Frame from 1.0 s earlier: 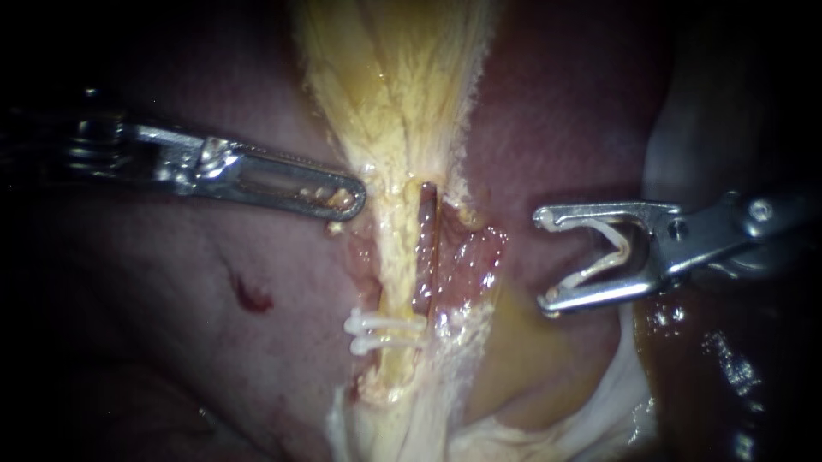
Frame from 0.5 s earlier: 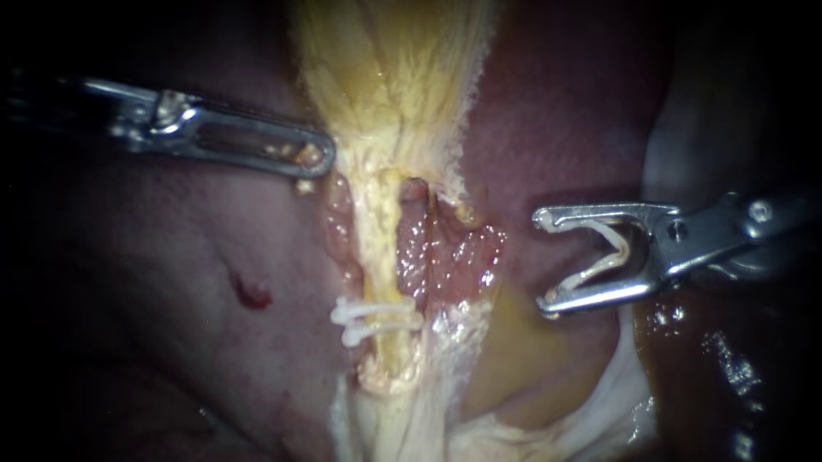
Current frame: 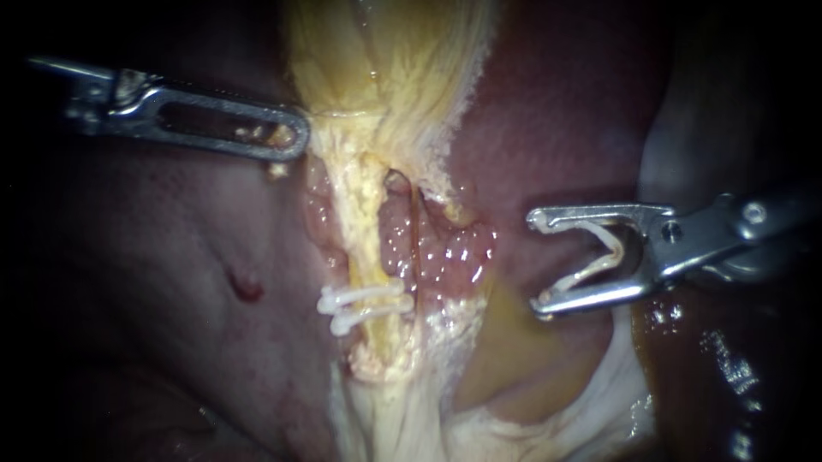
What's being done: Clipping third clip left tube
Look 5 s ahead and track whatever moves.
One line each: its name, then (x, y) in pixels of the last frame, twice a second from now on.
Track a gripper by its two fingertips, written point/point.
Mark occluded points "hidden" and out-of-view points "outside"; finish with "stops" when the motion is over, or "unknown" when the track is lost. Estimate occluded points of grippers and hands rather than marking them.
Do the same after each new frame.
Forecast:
white surgical clip: (586, 255) (528, 266) (471, 272) (447, 272) (435, 269) (410, 280) (382, 286) (354, 291) (353, 271) (357, 268) (366, 262)
yellow cystic duct: (363, 253) (371, 261) (374, 264) (374, 266) (374, 266) (372, 266) (365, 267) (358, 268) (364, 264) (371, 263) (379, 262)
left gripper: (308, 132)/(306, 139) (319, 144)/(316, 150) (324, 149)/(321, 155) (324, 150)/(321, 157) (324, 150)/(321, 157) (324, 150)/(321, 157) (324, 151)/(322, 157) (325, 151)/(322, 158) (326, 151)/(323, 157) (324, 147)/(321, 153) (323, 145)/(320, 151)
right gripper: (529, 218)/(533, 311) (475, 228)/(477, 314) (424, 241)/(420, 321) (403, 241)/(396, 316) (396, 239)/(389, 311) (372, 254)/(367, 326) (336, 262)/(340, 330) (301, 269)/(314, 335) (296, 250)/(308, 311) (300, 246)/(314, 309) (308, 239)/(321, 301)

